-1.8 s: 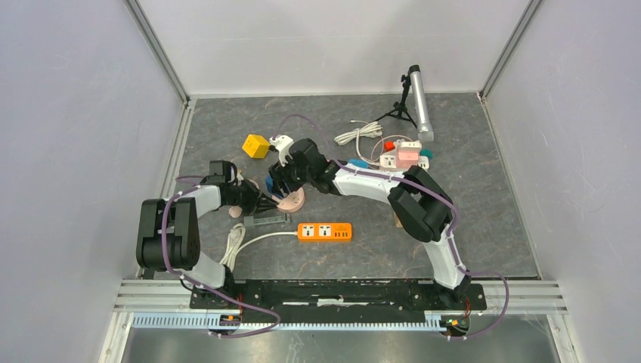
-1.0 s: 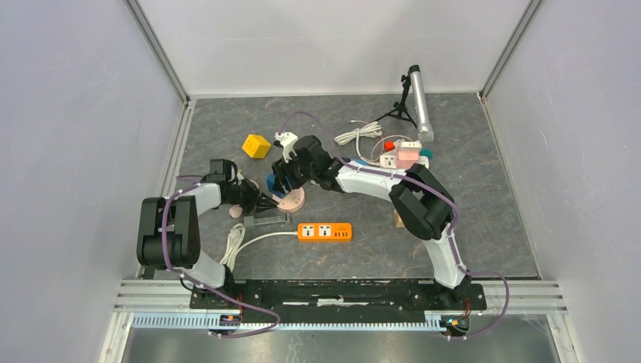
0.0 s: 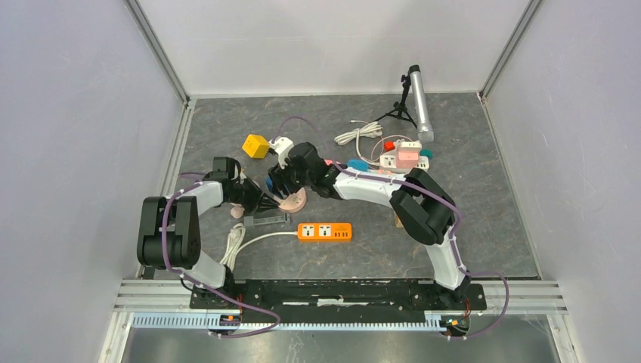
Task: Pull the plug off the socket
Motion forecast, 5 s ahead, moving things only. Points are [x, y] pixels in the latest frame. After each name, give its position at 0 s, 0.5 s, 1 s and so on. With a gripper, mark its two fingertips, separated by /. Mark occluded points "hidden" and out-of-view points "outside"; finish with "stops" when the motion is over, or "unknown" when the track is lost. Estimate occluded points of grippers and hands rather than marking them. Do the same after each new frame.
dark blue cube adapter: [275, 185] [275, 185] [277, 184] [273, 175] [287, 159] [342, 174] [378, 214] [382, 232] [377, 228] [375, 223] [375, 223]
robot's left gripper: [278, 205]/[278, 205] [278, 205]/[278, 205] [278, 205]/[279, 205] [278, 206]/[278, 206] [276, 205]/[278, 203] [257, 165]/[268, 156] [208, 139]/[234, 124] [224, 136]/[249, 125] [288, 158]/[308, 149] [299, 167]/[312, 161] [308, 174]/[318, 169]
robot's right gripper: [273, 189]/[285, 177] [274, 188]/[286, 177] [276, 185]/[288, 176] [272, 185]/[285, 174] [277, 159]/[292, 151] [344, 165]/[361, 157] [370, 224]/[386, 215] [371, 231]/[394, 218] [348, 170]/[369, 159] [327, 160]/[341, 147] [326, 170]/[336, 158]

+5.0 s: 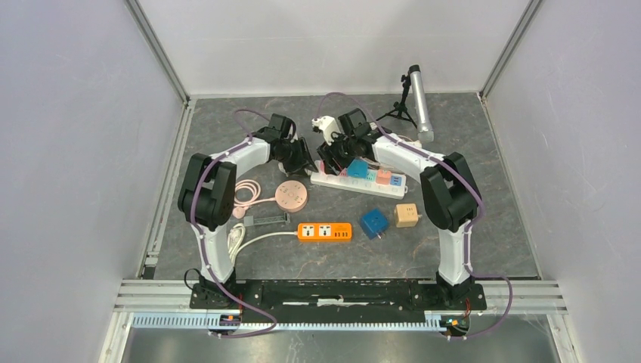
long white power strip with coloured sockets: [359, 180] [357, 185] [357, 187] [358, 190] stops
flat pink square plug: [330, 166] [330, 165] [331, 166] [334, 167] [335, 167] [333, 163] [332, 136] [325, 128] [320, 138] [319, 148] [320, 152]
flat light blue square plug: [357, 168] [356, 175] [356, 177] [357, 181] stops
small salmon charger plug: [384, 176] [380, 188] [379, 191] [380, 196] stops
tan cube adapter: [406, 215] [412, 234] stops
robot's left gripper: [309, 175]/[318, 170] [309, 177]/[316, 173] [309, 177]/[317, 174] [311, 177]/[319, 175] [312, 177]/[318, 175] [311, 177]/[319, 175] [311, 177]/[319, 175] [295, 163]/[311, 159] [256, 160]/[283, 150] [256, 163]/[282, 152] [247, 164]/[273, 152]
robot's right gripper: [326, 171]/[335, 160] [328, 168]/[330, 166] [329, 168]/[331, 166] [332, 169]/[334, 167] [332, 168]/[334, 167] [330, 169]/[332, 167] [330, 137]/[332, 135] [329, 124]/[332, 123] [319, 140]/[321, 139] [316, 145]/[323, 145] [322, 142]/[337, 140]

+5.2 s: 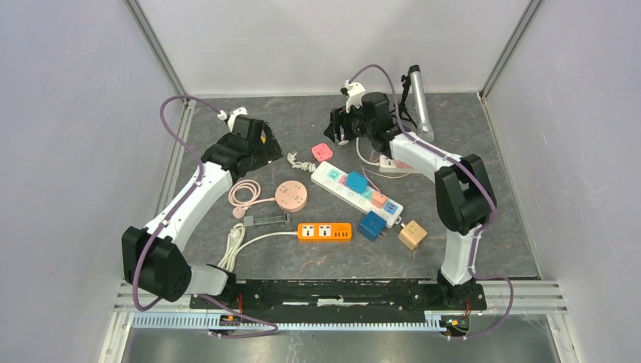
dark blue cube adapter: [372, 226] [372, 226] [372, 226] [371, 226] [367, 231] [367, 232] stops
long white power strip with coloured sockets: [358, 194] [358, 194] [358, 194] [356, 195] [344, 195] stops
flat light blue square plug: [357, 183] [357, 183] [357, 183] [355, 184] [341, 184] [340, 183] [341, 182] [341, 181] [340, 181] [338, 179] [337, 175]
small salmon charger plug: [378, 199] [378, 199] [378, 199] [377, 199] [363, 198] stops
robot's left gripper: [252, 163]/[277, 151] [265, 169]/[290, 158] [296, 178]/[318, 168] [301, 177]/[323, 168] [301, 178]/[322, 168] [302, 180]/[323, 171] [301, 187]/[320, 180] stops
robot's right gripper: [326, 133]/[341, 125] [342, 163]/[353, 155] [347, 179]/[357, 169] [348, 181]/[350, 178] [333, 178]/[337, 174] [332, 169]/[345, 157] [331, 179]/[341, 169] [337, 183]/[339, 181] stops

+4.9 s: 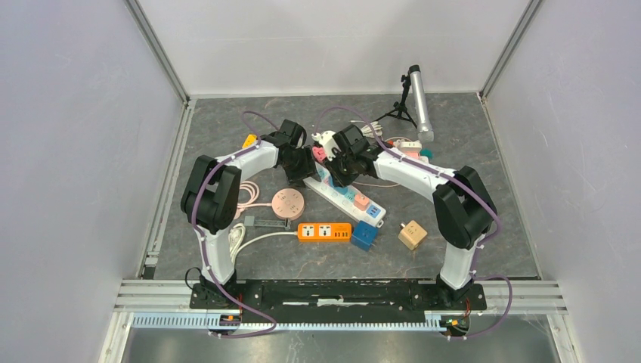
long white power strip with coloured sockets: [342, 194] [342, 194] [342, 194] [342, 194] [342, 194] [342, 194] [342, 194] [342, 194] [335, 191] [327, 188] [327, 188]
flat light blue square plug: [338, 178] [334, 155] [338, 155] [341, 165] [342, 166] [343, 166] [343, 166] [343, 166] [343, 166] hidden hidden
small salmon charger plug: [361, 201] [361, 201] [361, 201] [361, 201] [361, 201] [361, 201] [361, 201] [361, 201] [352, 196] [344, 193] [344, 193]
robot's left gripper: [306, 186]/[319, 181] [304, 185]/[319, 180] [298, 166]/[318, 159] [293, 172]/[315, 164] [292, 172]/[316, 164] [294, 175]/[318, 167] [307, 185]/[329, 178] [305, 189]/[328, 184] [305, 185]/[328, 179] [304, 188]/[327, 183] [306, 188]/[324, 184]
robot's right gripper: [335, 183]/[337, 181] [334, 141]/[337, 139] [336, 154]/[339, 153] [338, 163]/[341, 161] [334, 168]/[347, 162] [337, 143]/[353, 134] [361, 180]/[376, 168] [359, 207]/[373, 193] [353, 199]/[357, 194] [334, 195]/[342, 188] [337, 193]/[341, 189]

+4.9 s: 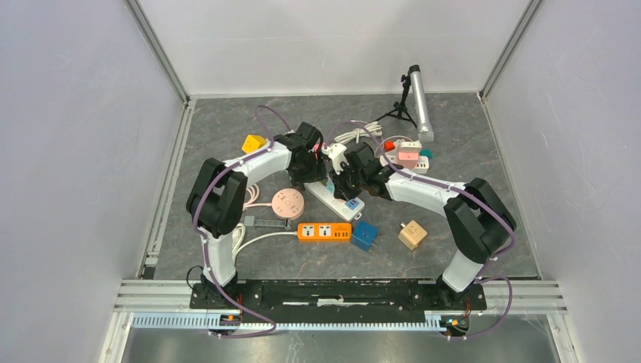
small salmon charger plug: [344, 193] [344, 193] [344, 192] [343, 191] [343, 186] [358, 185] [385, 205] [387, 223] [384, 226] stops
robot's left gripper: [305, 188]/[324, 184] [307, 188]/[320, 185] [307, 188]/[319, 185] [308, 188]/[317, 186] [308, 189]/[317, 186] [307, 188]/[325, 184] [304, 174]/[328, 169] [295, 171]/[320, 166] [283, 166]/[309, 160] stops
robot's right gripper: [338, 193]/[341, 190] [336, 193]/[341, 189] [336, 194]/[341, 189] [335, 193]/[340, 189] [335, 192]/[339, 187] [356, 172]/[362, 168] [385, 214]/[391, 211] [377, 226]/[397, 215] [383, 168]/[409, 159] [397, 149]/[426, 149] [396, 143]/[424, 145]

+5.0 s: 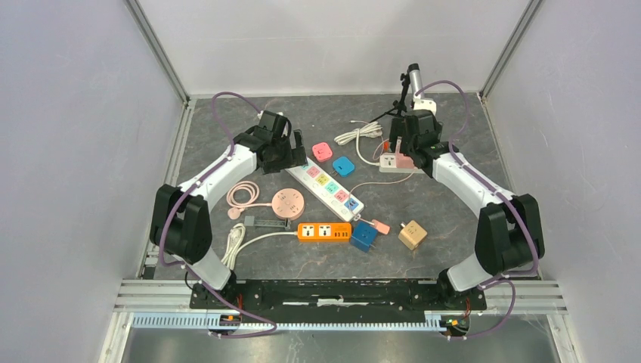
short white power strip: [404, 163] [404, 163] [389, 167] [382, 169] stops
pink cube adapter with white plug: [408, 154] [407, 155] [391, 159] [384, 160] stops
robot's left gripper: [281, 169]/[306, 163] [282, 169]/[307, 163] [288, 169]/[312, 162] [322, 168]/[343, 163] [338, 167]/[356, 158] [354, 159]/[370, 151] [360, 158]/[375, 151] [360, 159]/[374, 153] [361, 161]/[375, 155] [361, 157]/[375, 152] [371, 155]/[385, 152]
robot's right gripper: [396, 143]/[424, 145] [397, 145]/[417, 147] [383, 154]/[401, 153] [375, 162]/[396, 157] [376, 157]/[399, 154] [385, 140]/[403, 148] [385, 153]/[399, 168] [384, 154]/[391, 163] [386, 156]/[387, 159] stops

